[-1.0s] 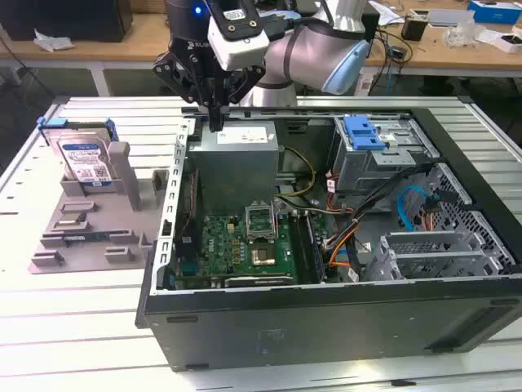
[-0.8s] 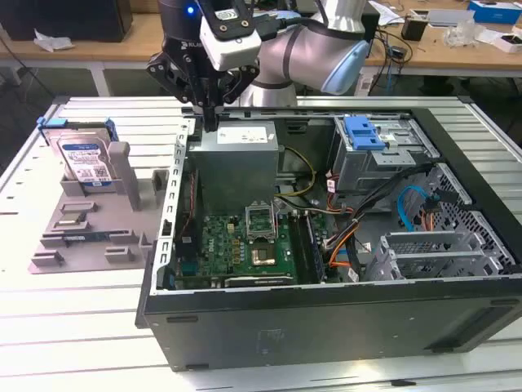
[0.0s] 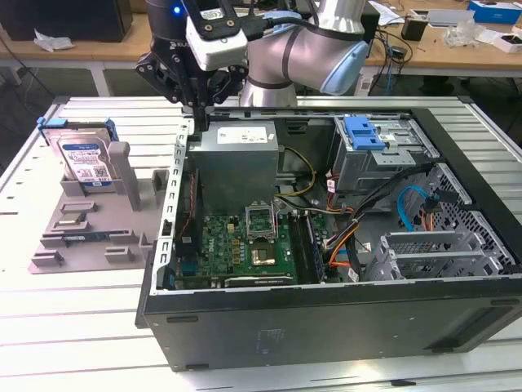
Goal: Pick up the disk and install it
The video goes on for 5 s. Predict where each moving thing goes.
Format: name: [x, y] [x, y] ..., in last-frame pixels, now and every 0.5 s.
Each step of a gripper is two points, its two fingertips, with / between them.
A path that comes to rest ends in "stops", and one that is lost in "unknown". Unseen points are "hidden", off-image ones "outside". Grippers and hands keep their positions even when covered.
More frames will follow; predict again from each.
gripper: [206, 130]/[206, 130] [200, 130]/[200, 130] [197, 130]/[197, 130] [195, 130]/[195, 130] [193, 130]/[193, 130] [190, 130]/[189, 130] [186, 130]/[185, 130] [184, 130]/[183, 130] [180, 130]/[180, 130] [176, 130]/[175, 130] [173, 130]/[172, 130]

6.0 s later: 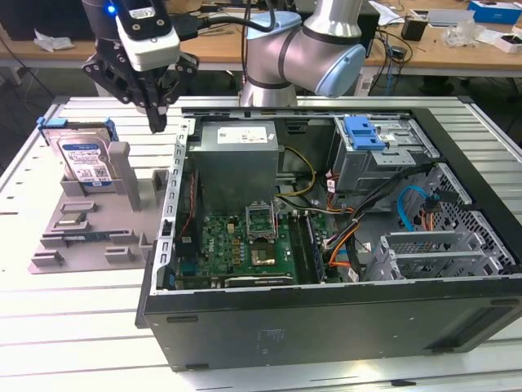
gripper: [162, 131]/[162, 131] [157, 131]/[156, 131] [149, 131]/[149, 131] [143, 131]/[143, 131] [137, 131]/[137, 131] [128, 131]/[128, 131] [123, 131]/[123, 131] [117, 132]/[117, 132] [113, 132]/[112, 132] [106, 132]/[105, 132] [100, 132]/[99, 132]

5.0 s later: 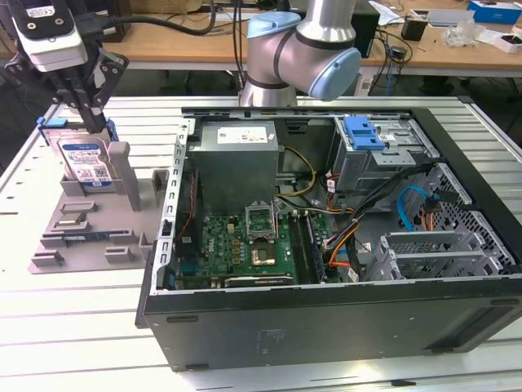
gripper: [100, 132]/[99, 132] [95, 132]/[95, 132] [88, 132]/[87, 132] [83, 131]/[83, 131] [78, 129]/[77, 129] [68, 127]/[68, 127] [57, 126]/[57, 126] [48, 126]/[47, 126] [36, 126]/[35, 126] [28, 125]/[27, 125] [24, 123]/[24, 123]

